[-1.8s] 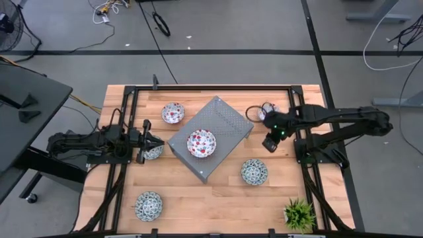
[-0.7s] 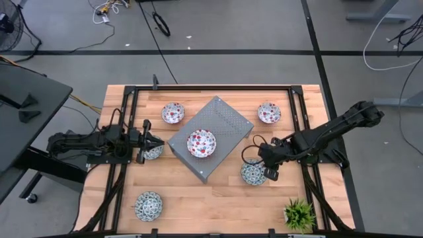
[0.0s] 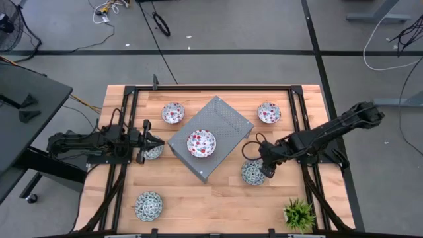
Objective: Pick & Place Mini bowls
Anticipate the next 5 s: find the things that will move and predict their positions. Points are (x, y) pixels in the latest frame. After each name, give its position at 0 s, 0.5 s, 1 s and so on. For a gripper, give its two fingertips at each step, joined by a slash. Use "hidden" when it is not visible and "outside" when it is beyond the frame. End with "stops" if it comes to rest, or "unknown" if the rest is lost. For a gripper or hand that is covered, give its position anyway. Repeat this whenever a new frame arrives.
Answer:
green patterned mini bowl: (254, 172) (254, 172) (254, 172) (254, 172) (254, 172) (255, 172) (256, 175) (255, 170) (251, 163) (241, 140) (228, 116)
robot's right gripper: (263, 167)/(266, 161) (260, 168)/(264, 163) (259, 168)/(264, 163) (260, 167)/(264, 163) (261, 166)/(263, 164) (261, 166)/(262, 165) (262, 167)/(262, 167) (260, 165)/(260, 165) (257, 154)/(257, 154) (248, 130)/(248, 130) (237, 112)/(237, 112)

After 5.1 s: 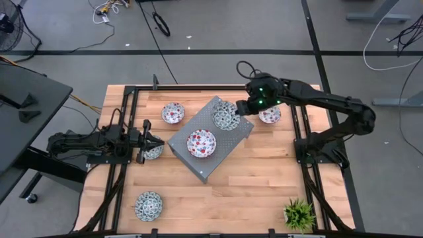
robot's right gripper: (236, 112)/(236, 112) (235, 115)/(235, 115) (237, 115)/(237, 115) (236, 117)/(236, 117) (234, 117)/(236, 116) (233, 117)/(236, 116) (233, 115)/(237, 114) (232, 115)/(238, 114) (237, 114)/(244, 111) (251, 117)/(257, 114) (263, 126)/(267, 121)

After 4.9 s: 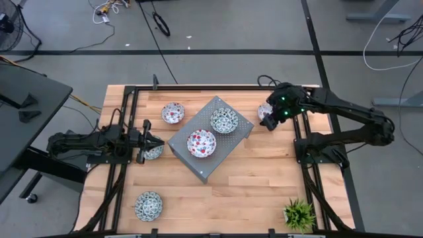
robot's right gripper: (261, 124)/(266, 120) (268, 129)/(271, 123) (272, 123)/(274, 114) (269, 126)/(268, 117) (272, 126)/(271, 117) (273, 129)/(272, 120) (270, 128)/(270, 119) (271, 126)/(270, 118) (271, 126)/(270, 118) (270, 124)/(270, 120) (270, 122)/(270, 122)

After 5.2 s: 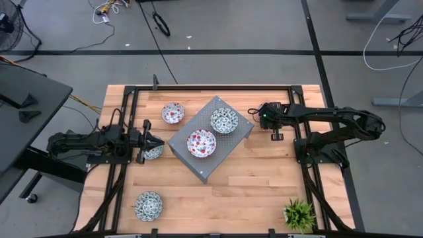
red floral mini bowl: (269, 113) (271, 109) (273, 98) (270, 85) (259, 81) (248, 77) (235, 81) (221, 99) (212, 118) (207, 132) (204, 138)
robot's right gripper: (270, 122)/(270, 122) (272, 121)/(272, 121) (273, 108)/(273, 108) (274, 95)/(274, 95) (269, 91)/(269, 91) (254, 89)/(254, 89) (239, 94)/(239, 94) (230, 114)/(230, 114) (221, 130)/(221, 130) (219, 140)/(219, 140) (218, 144)/(218, 144)

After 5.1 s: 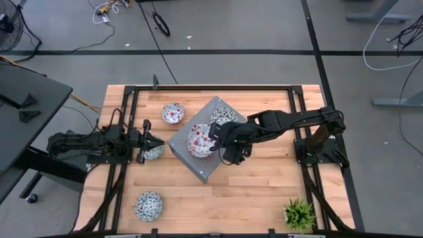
robot's right gripper: (217, 144)/(217, 144) (214, 144)/(214, 144) (214, 143)/(214, 143) (215, 143)/(215, 143) (214, 144)/(214, 144) (212, 144)/(209, 143) (212, 144)/(208, 142) (212, 144)/(208, 142) (212, 141)/(208, 139) (214, 139)/(210, 136) (210, 140)/(209, 135)

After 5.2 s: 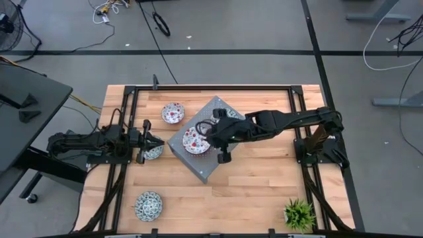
robot's right gripper: (205, 138)/(205, 135) (202, 140)/(202, 140) (203, 141)/(203, 141) (204, 136)/(204, 136) (206, 139)/(206, 139) (206, 140)/(206, 140) (202, 148)/(202, 148) (194, 153)/(194, 153) stops

